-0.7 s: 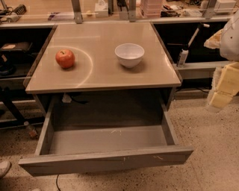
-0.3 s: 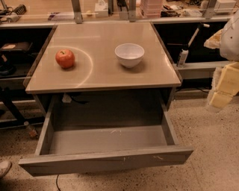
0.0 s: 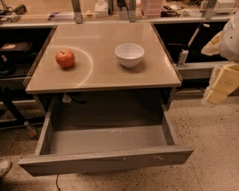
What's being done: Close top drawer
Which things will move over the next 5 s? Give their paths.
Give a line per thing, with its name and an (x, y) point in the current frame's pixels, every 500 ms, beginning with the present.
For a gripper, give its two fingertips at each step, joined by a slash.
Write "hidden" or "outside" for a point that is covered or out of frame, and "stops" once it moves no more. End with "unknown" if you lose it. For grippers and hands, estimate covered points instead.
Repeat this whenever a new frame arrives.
robot gripper with yellow fingers: (202, 52)/(207, 104) (200, 68)/(202, 88) (199, 76)/(200, 79) (199, 92)/(200, 95) (192, 121)/(193, 124) (182, 146)/(183, 149) (174, 148)/(175, 151) (166, 150)/(168, 154) (163, 151)/(164, 154) (163, 150)/(164, 154) (165, 157)/(166, 161)

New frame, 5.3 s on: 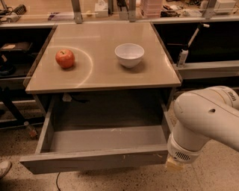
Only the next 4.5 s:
grey top drawer: (106, 130) (106, 128) (106, 122) (106, 118) (105, 107) (105, 106) (105, 104) (105, 100) (105, 96) (105, 96)
robot gripper with yellow fingers: (167, 163)/(168, 167) (165, 158)/(166, 161) (162, 150)/(163, 154) (160, 143)/(162, 147) (157, 136)/(159, 139) (157, 132)/(159, 136) (157, 122)/(159, 126) (156, 116)/(158, 119) (156, 109)/(158, 112) (156, 109)/(158, 112)

